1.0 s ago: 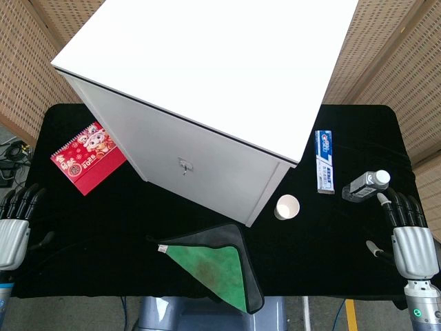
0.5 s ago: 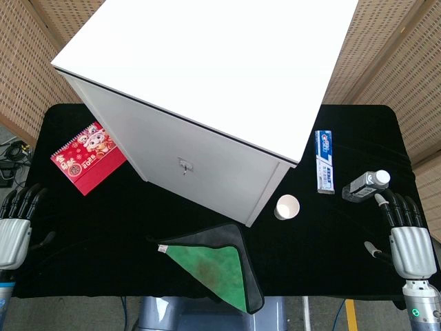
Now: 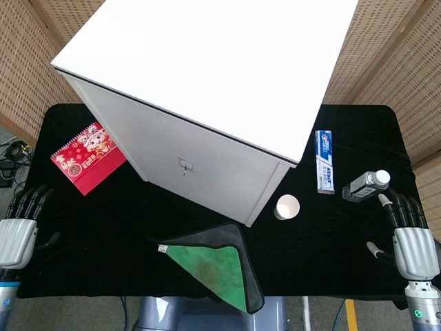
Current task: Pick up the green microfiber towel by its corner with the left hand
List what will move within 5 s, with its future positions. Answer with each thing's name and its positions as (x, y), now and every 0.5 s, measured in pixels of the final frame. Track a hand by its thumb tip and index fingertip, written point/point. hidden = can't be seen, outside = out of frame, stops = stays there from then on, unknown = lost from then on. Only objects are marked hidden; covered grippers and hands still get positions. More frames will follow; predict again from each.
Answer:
green microfiber towel: (215, 261) (215, 261) (215, 261) (215, 261) (215, 261) (215, 260) (212, 255) (201, 243) (207, 240) (204, 231) (199, 230)
left robot hand: (59, 234)/(52, 190) (82, 239)/(84, 217) (126, 245)/(133, 226) (155, 246)/(162, 234) (163, 244)/(168, 238) (167, 240)/(172, 235) (171, 226)/(175, 221) (178, 209)/(181, 206) (195, 209)/(198, 208) (189, 201)/(192, 200) (183, 199)/(186, 199)
right robot hand: (368, 243)/(380, 195) (367, 242)/(379, 194) (368, 243)/(381, 194) (370, 241)/(385, 193) (372, 239)/(390, 191) stops

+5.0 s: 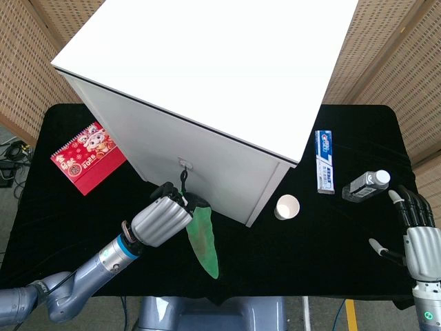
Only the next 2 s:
green microfiber towel: (199, 230) (196, 228) (191, 227) stops
left robot hand: (183, 199)/(186, 199) (178, 198)/(181, 198) (173, 196)/(176, 197) (168, 196)/(174, 192) (167, 198)/(178, 187)

